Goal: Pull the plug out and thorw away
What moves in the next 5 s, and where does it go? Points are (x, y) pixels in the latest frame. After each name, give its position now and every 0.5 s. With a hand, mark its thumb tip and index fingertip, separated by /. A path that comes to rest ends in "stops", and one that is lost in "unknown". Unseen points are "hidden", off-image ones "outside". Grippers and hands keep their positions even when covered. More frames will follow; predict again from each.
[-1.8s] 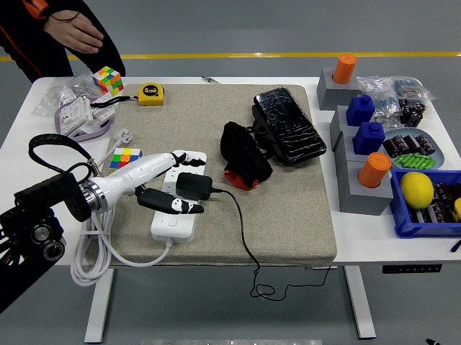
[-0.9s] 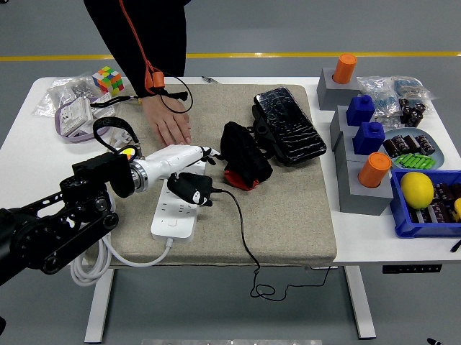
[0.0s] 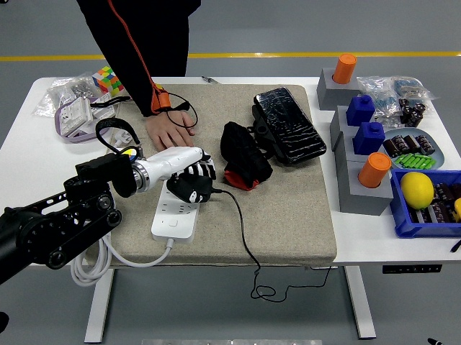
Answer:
black power adapter plug: (194, 186) (216, 182) (240, 186) (250, 198) (246, 203) (253, 216) stops
left robot hand: (206, 198)/(215, 178) (227, 195)/(238, 168) (249, 200)/(261, 172) (260, 212)/(271, 188) (256, 215)/(271, 188) (253, 220)/(257, 169) (231, 174)/(227, 113) (197, 207)/(197, 155) (182, 226)/(193, 206) (171, 231)/(182, 213) (168, 235)/(179, 219)

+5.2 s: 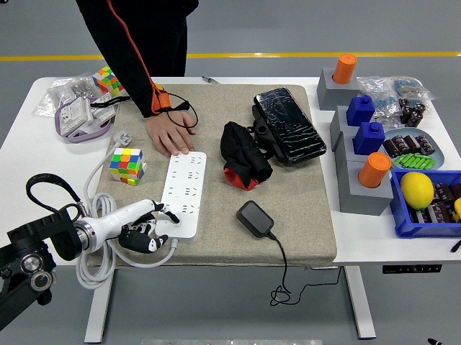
left robot hand: (167, 236)/(178, 221) (167, 237)/(178, 222) (168, 227)/(179, 214) (171, 189)/(181, 174) (174, 179)/(169, 147) (170, 174)/(155, 137) (173, 171)/(160, 126) (173, 173)/(161, 126) (171, 171)/(160, 124) (170, 169)/(158, 123) (169, 167)/(158, 122)
human hand: (194, 133)/(194, 150) (194, 133)/(194, 150) (194, 133)/(194, 150) (73, 32)/(55, 41) outside outside outside outside outside outside outside

